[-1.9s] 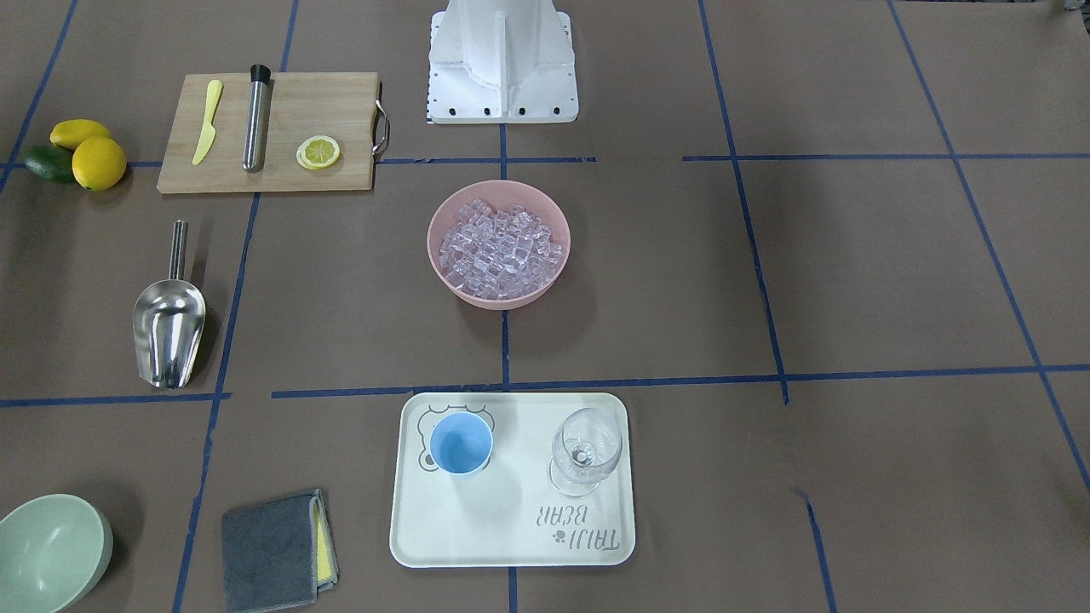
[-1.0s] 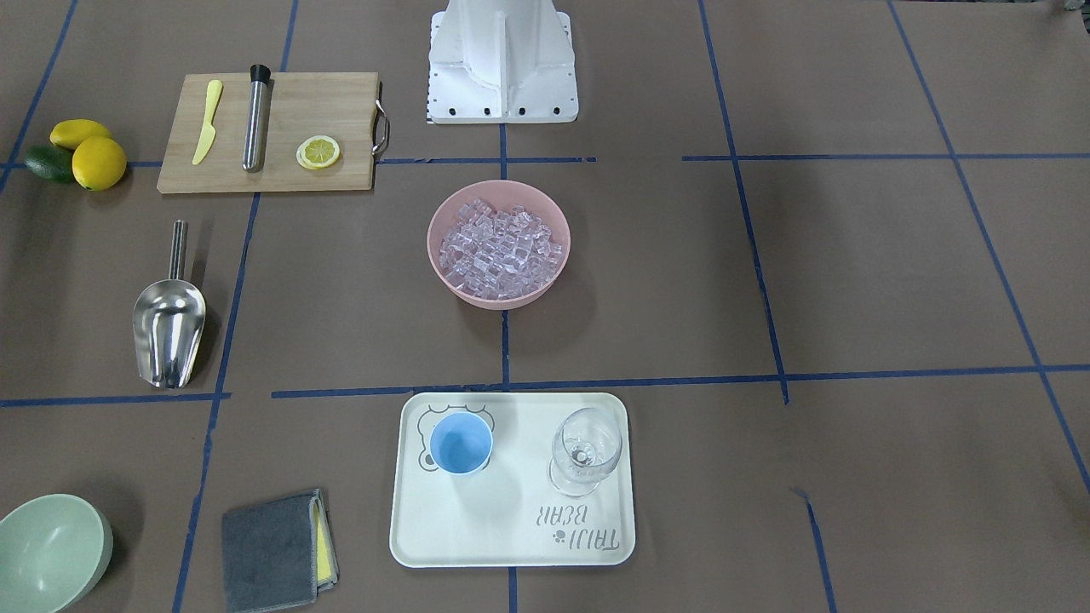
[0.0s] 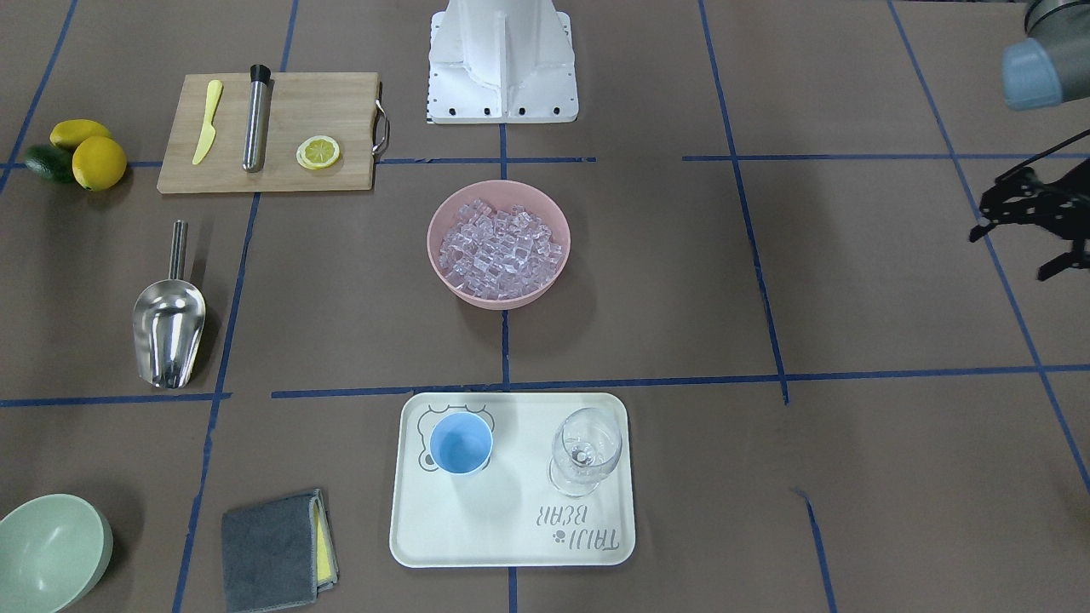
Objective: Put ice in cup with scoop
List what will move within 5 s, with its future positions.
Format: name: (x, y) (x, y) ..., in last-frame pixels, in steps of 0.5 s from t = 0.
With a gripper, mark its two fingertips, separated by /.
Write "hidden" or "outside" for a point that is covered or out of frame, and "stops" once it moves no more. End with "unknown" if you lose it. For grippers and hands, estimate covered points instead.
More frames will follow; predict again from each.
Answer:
metal scoop: (170, 318) (170, 318) (170, 318) (170, 318) (170, 318) (170, 318) (170, 318) (163, 312) (156, 305) (186, 290) (258, 268)
robot's left gripper: (959, 285)/(905, 241) (772, 291)/(742, 235) (648, 273)/(634, 219) (614, 273)/(605, 220) stops
robot's right gripper: outside (41, 250)/outside (82, 223)/(14, 239) (152, 232)/(87, 238) (193, 229)/(129, 229) (208, 230)/(146, 226) (214, 243)/(157, 240) (210, 249)/(167, 247) (188, 238)/(173, 238) (190, 219)/(174, 222) (220, 204)/(206, 213)

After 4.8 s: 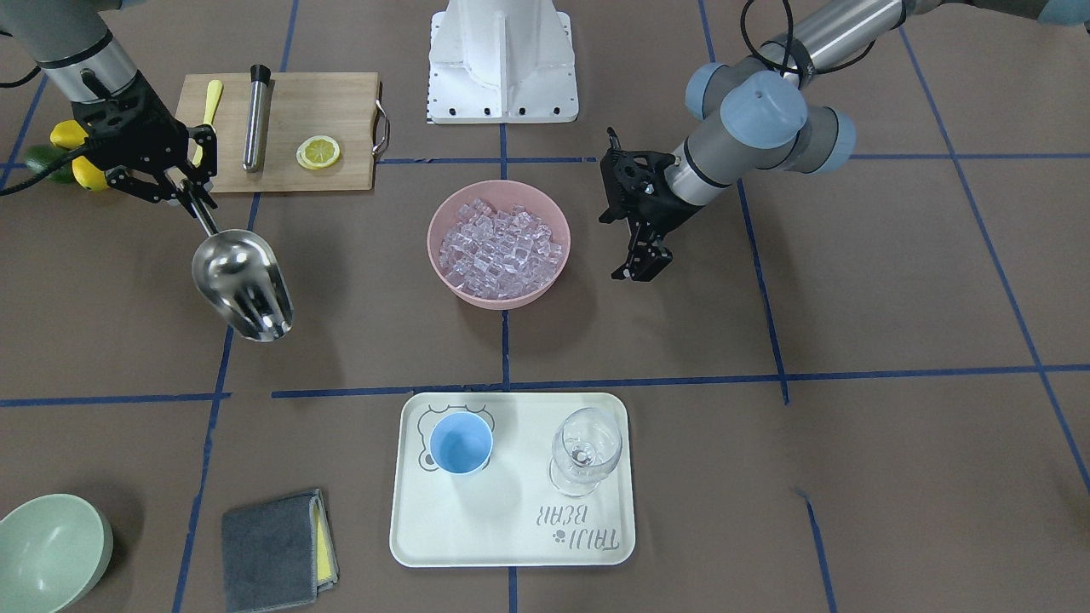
metal scoop: (237, 274) (299, 257) (376, 237) (387, 221) (398, 210) (409, 201) (421, 199) (432, 198) (439, 196) stops
robot's left gripper: (614, 278)/(602, 226) (616, 278)/(605, 226) (618, 279)/(606, 228) (611, 278)/(601, 227) (607, 284)/(598, 233) (606, 290)/(597, 239) (599, 289)/(588, 239) (594, 288)/(583, 237) stops
robot's right gripper: (213, 208)/(198, 215) (231, 208)/(219, 218) (289, 191)/(280, 203) (304, 173)/(296, 185) (316, 155)/(308, 166) (329, 148)/(322, 159) (350, 145)/(343, 157) (361, 142)/(355, 154) (375, 146)/(370, 158) (379, 146)/(374, 157) (359, 136)/(353, 147)

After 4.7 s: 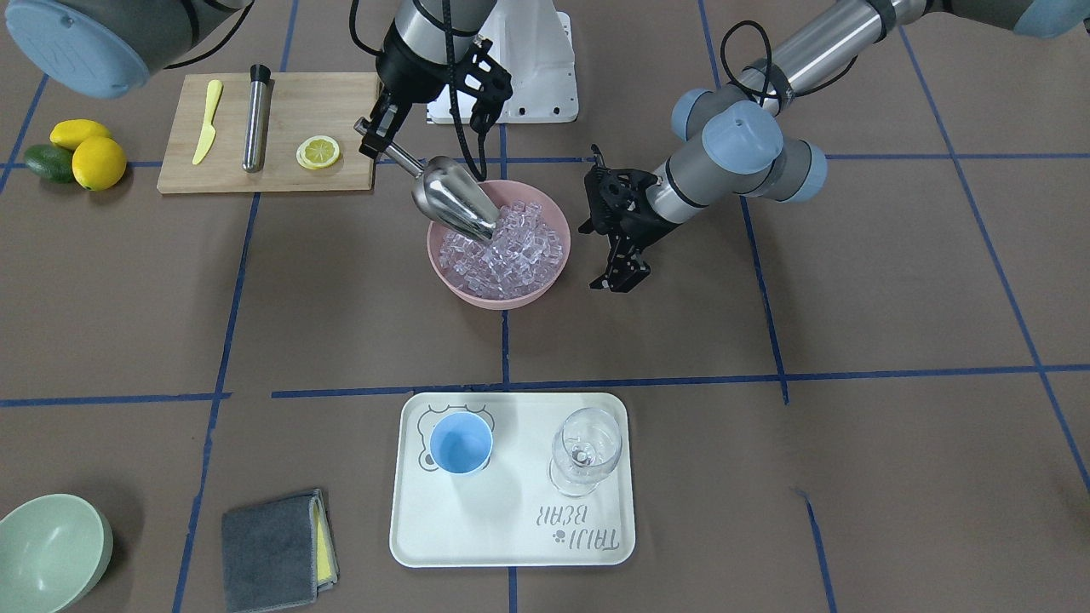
metal scoop: (448, 194) (444, 196) (440, 199) (444, 204) (450, 210) (457, 215) (466, 216) (467, 218) (465, 221) (466, 224) (472, 226)
robot's right gripper: (372, 143)/(367, 154) (357, 136)/(351, 147) (367, 145)/(362, 156) (378, 158)/(372, 169) (377, 170)/(372, 181) (378, 179)/(374, 190) (382, 187)/(378, 198) (378, 199)/(374, 209) (373, 207)/(369, 218) (378, 209)/(374, 221) (385, 210)/(380, 222)

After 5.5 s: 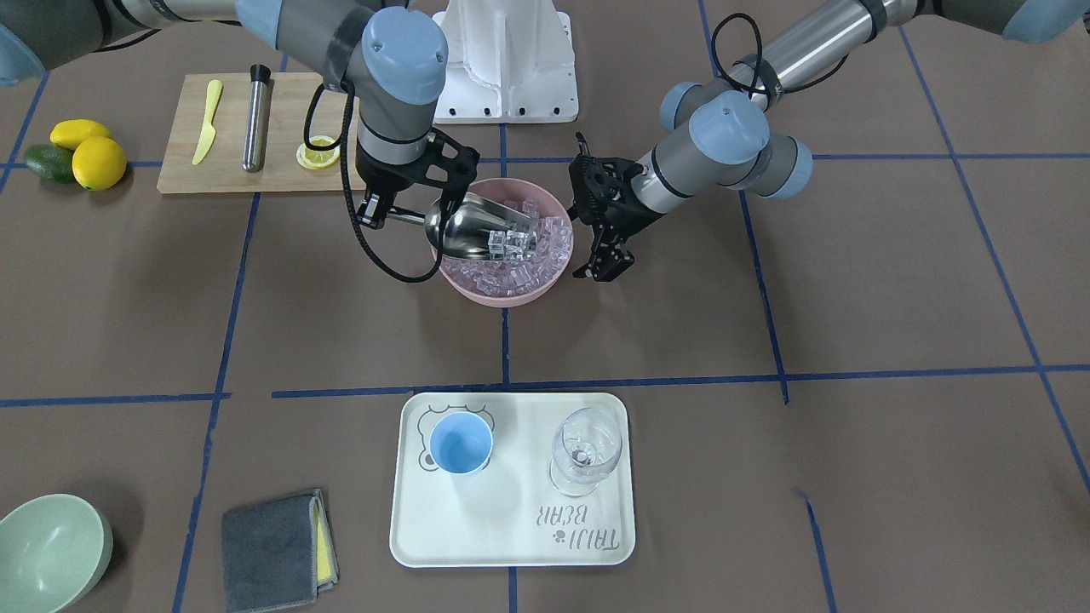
metal scoop: (479, 228) (453, 287) (428, 347) (409, 393) (411, 397) (413, 401) (412, 400) (408, 391) (384, 392) (356, 394) (328, 396)
small cluster of clear ice cubes: (509, 243) (481, 307) (452, 371) (432, 419) (437, 422) (442, 424) (443, 423) (440, 418) (446, 426) (454, 436) (462, 446)
robot's left gripper: (576, 277)/(565, 225) (582, 279)/(570, 227) (584, 280)/(572, 229) (588, 281)/(575, 230) (589, 281)/(577, 230) (589, 281)/(577, 230) (589, 281)/(576, 230) (590, 281)/(577, 230) (592, 282)/(578, 231) (644, 306)/(622, 253) (739, 344)/(699, 293)
robot's right gripper: (370, 217)/(363, 228) (342, 231)/(329, 240) (350, 270)/(334, 278) (359, 278)/(343, 286) (357, 286)/(341, 295) (340, 297)/(326, 307) (319, 300)/(305, 312) (316, 295)/(302, 307) (312, 299)/(298, 311) (307, 301)/(294, 313) (269, 294)/(252, 304)

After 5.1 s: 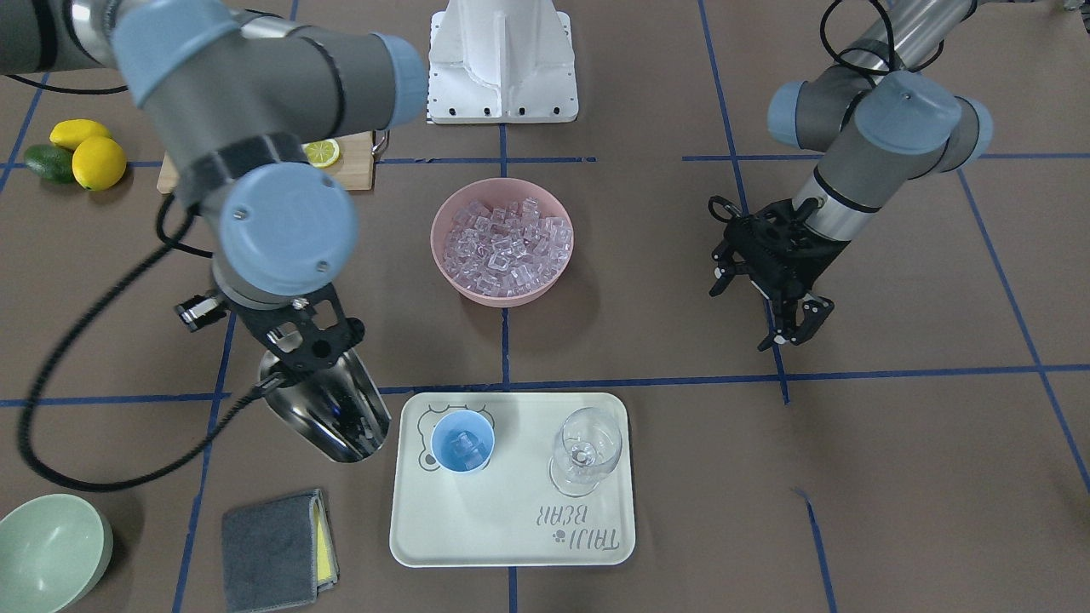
metal scoop: (322, 397) (220, 368) (126, 341) (155, 331) (181, 323) (182, 328) stops
robot's left gripper: (760, 348)/(716, 298) (857, 348)/(800, 306) (998, 341)/(921, 312) (1085, 310)/(1003, 289) outside/(1027, 271) outside/(1027, 273) outside/(1026, 274) outside/(1057, 271) outside outside outside
robot's right gripper: (253, 291)/(236, 301) (192, 273)/(172, 279) (158, 245)/(139, 246) (182, 223)/(165, 224) (209, 241)/(194, 242) (210, 251)/(196, 252) (217, 244)/(188, 244) (169, 235)/(101, 234) outside outside outside

